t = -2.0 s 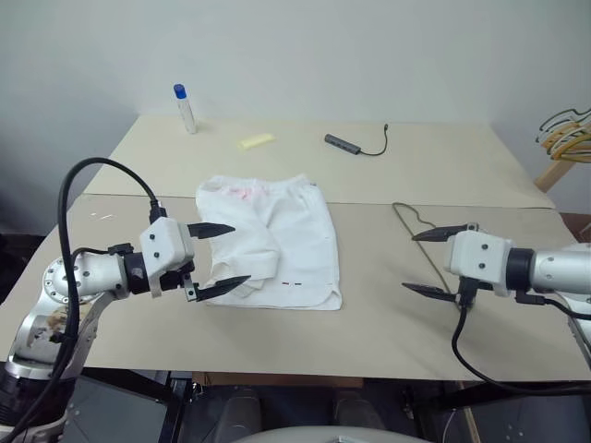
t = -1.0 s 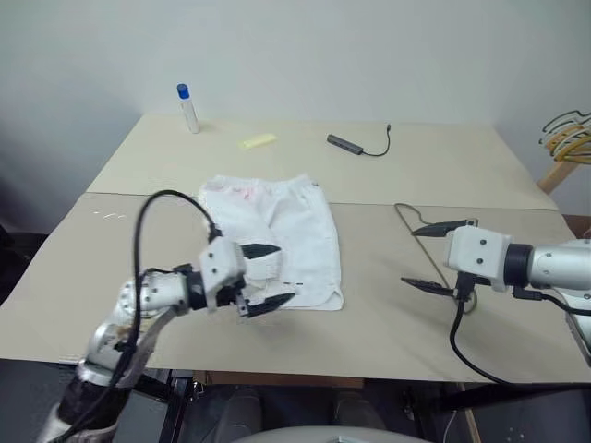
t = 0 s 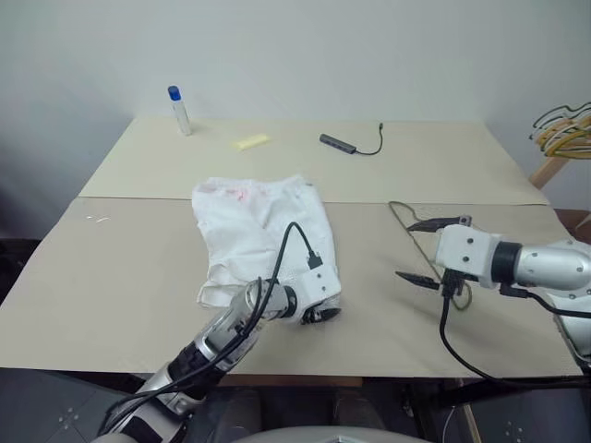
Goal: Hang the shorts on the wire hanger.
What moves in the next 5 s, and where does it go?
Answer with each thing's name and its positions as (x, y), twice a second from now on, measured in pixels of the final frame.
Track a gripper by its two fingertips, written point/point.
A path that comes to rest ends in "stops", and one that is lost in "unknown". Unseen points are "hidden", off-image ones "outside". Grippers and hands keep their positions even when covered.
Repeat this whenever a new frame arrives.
white shorts: (266, 243) (263, 243) (231, 243) (216, 262) (209, 266) (242, 260) (278, 270) (278, 258) (270, 245) (261, 231) (261, 263)
green wire hanger: (438, 247) (438, 247) (431, 246) (442, 251) (448, 254) (450, 255) (440, 248) (436, 246) (434, 245) (431, 245) (437, 246)
left gripper: (324, 280)/(342, 310) (327, 292)/(331, 296) (248, 299)/(251, 304) (185, 328)/(186, 334) (167, 333)/(167, 339) (184, 302)/(184, 306) (191, 297)/(191, 302) (204, 271)/(204, 275) (190, 292)/(190, 297) (177, 314)/(177, 319) (165, 366)/(165, 379)
right gripper: (405, 229)/(395, 271) (403, 227)/(392, 269) (346, 224)/(346, 264) (303, 232)/(310, 263) (298, 252)/(303, 260) (336, 255)/(339, 258) (368, 303)/(369, 308) (356, 271)/(357, 276) (352, 262)/(354, 266) (347, 252)/(351, 257) (355, 301)/(360, 312)

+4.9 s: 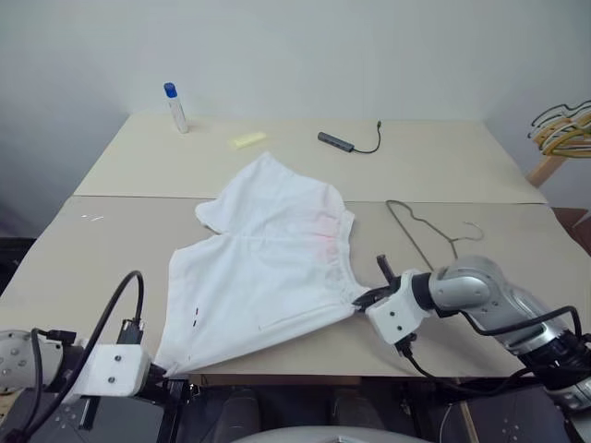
white shorts: (261, 261) (260, 272) (258, 275) (254, 276) stops
green wire hanger: (437, 246) (437, 246) (437, 246) (430, 245) (422, 239) (377, 209) (333, 180) (301, 159) (284, 145) (268, 132) (242, 114)
left gripper: (167, 371)/(166, 377) (155, 345)/(159, 389) (190, 234)/(203, 282) (232, 228)/(241, 287) (236, 225)/(247, 281) (251, 199)/(269, 232) (266, 173)/(292, 182) (263, 155)/(289, 152) (250, 138)/(268, 136) (238, 120)/(247, 120) (201, 104)/(208, 105)
right gripper: (353, 302)/(356, 306) (366, 299)/(379, 335) (410, 240)/(404, 245) (407, 265)/(399, 270) (404, 260)/(401, 264) (373, 241)/(370, 244) (342, 221)/(339, 225) (327, 210)/(322, 217) (335, 203)/(326, 221) (344, 196)/(330, 224) (339, 225)/(335, 249)

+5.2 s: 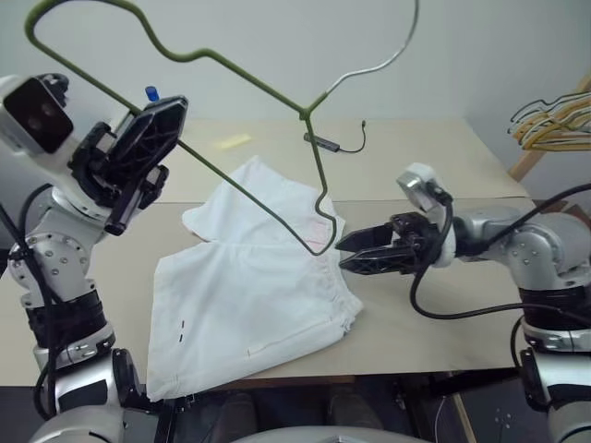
green wire hanger: (229, 105) (237, 105) (258, 96) (281, 85) (326, 114) (362, 185) (399, 256) (396, 268) (383, 261) (369, 255) (359, 231)
left gripper: (180, 97)/(187, 99) (187, 95)/(194, 98) (213, 124)/(221, 138) (242, 159)/(253, 185) (258, 202)/(271, 243) (263, 222)/(271, 265) (267, 242)/(271, 288) (266, 249)/(270, 294) (264, 252)/(269, 297) (262, 256)/(268, 299) (265, 258)/(271, 302)
right gripper: (334, 246)/(338, 265) (315, 237)/(319, 258) (317, 231)/(320, 246) (320, 223)/(321, 231) (343, 231)/(342, 235) (375, 275)/(374, 279) (407, 319)/(406, 323) (405, 323)/(404, 327) (396, 316)/(395, 319) (386, 308)/(385, 312) (377, 286)/(376, 290)

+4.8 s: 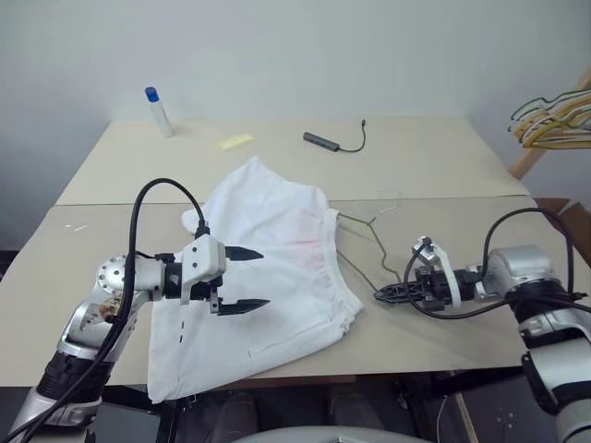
white shorts: (249, 279) (266, 271) (265, 268) (259, 276) (250, 282) (247, 284) (246, 284) (241, 287) (246, 286) (255, 285) (265, 283)
green wire hanger: (357, 240) (361, 219) (346, 185) (309, 191) (281, 207) (276, 209) (272, 207) (268, 204) (266, 204) stops
left gripper: (265, 257)/(271, 301) (265, 259)/(271, 304) (243, 181)/(257, 232) (216, 145)/(224, 201) (233, 173)/(228, 220) (233, 190)/(233, 219) (225, 196)/(232, 209) (223, 196)/(230, 209) stops
right gripper: (375, 293)/(374, 296) (380, 276)/(380, 280) (376, 248)/(374, 252) (356, 243)/(355, 247) (341, 246)/(339, 251) (334, 240)/(331, 251) (339, 219)/(333, 244) (362, 248)/(347, 271) (357, 257)/(344, 273) (358, 253)/(352, 262) (362, 249)/(361, 253)

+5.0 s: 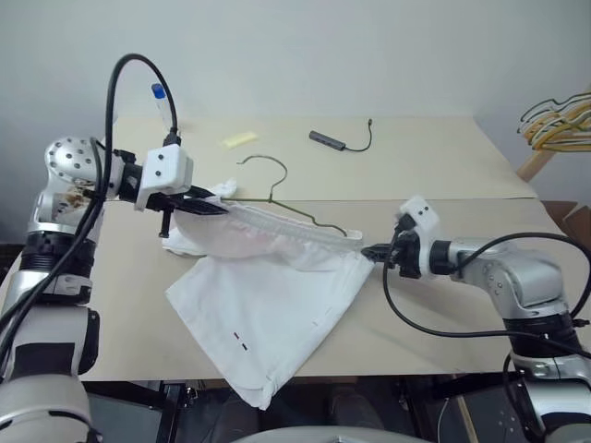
white shorts: (265, 283) (277, 273) (281, 269) (283, 270) (283, 270) (283, 269) (280, 262) (349, 240) (442, 250) (508, 235) (521, 238)
green wire hanger: (267, 209) (270, 209) (273, 207) (273, 205) (275, 204) (277, 198) (292, 185) (392, 152) (522, 171) hidden hidden
left gripper: (222, 199)/(229, 212) (225, 198)/(231, 209) (227, 195)/(234, 207) (227, 193)/(234, 205) (229, 192)/(236, 204) (231, 179)/(239, 197) (204, 54)/(228, 115) (229, 122)/(251, 175) (260, 126)/(278, 182) (287, 124)/(303, 181) (290, 126)/(307, 184)
right gripper: (362, 249)/(361, 253) (354, 218)/(350, 223) (331, 205)/(328, 210) (330, 197)/(322, 224) (328, 201)/(318, 224) (324, 206)/(315, 220) (332, 209)/(328, 214) (417, 189)/(413, 193) (528, 210)/(525, 216) outside outside

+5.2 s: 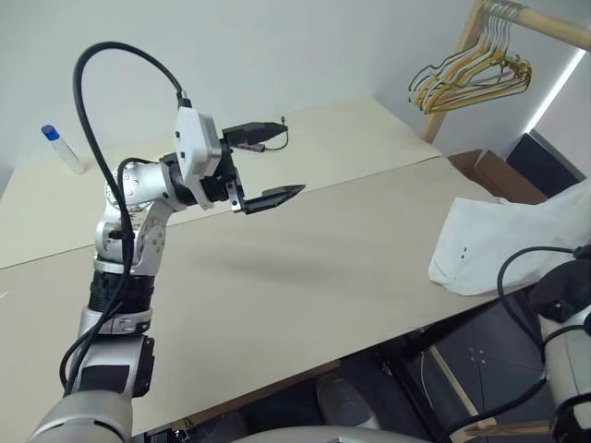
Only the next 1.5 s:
left gripper: (289, 127)/(306, 186) (280, 123)/(299, 181) (271, 117)/(292, 175) (261, 111)/(285, 169)

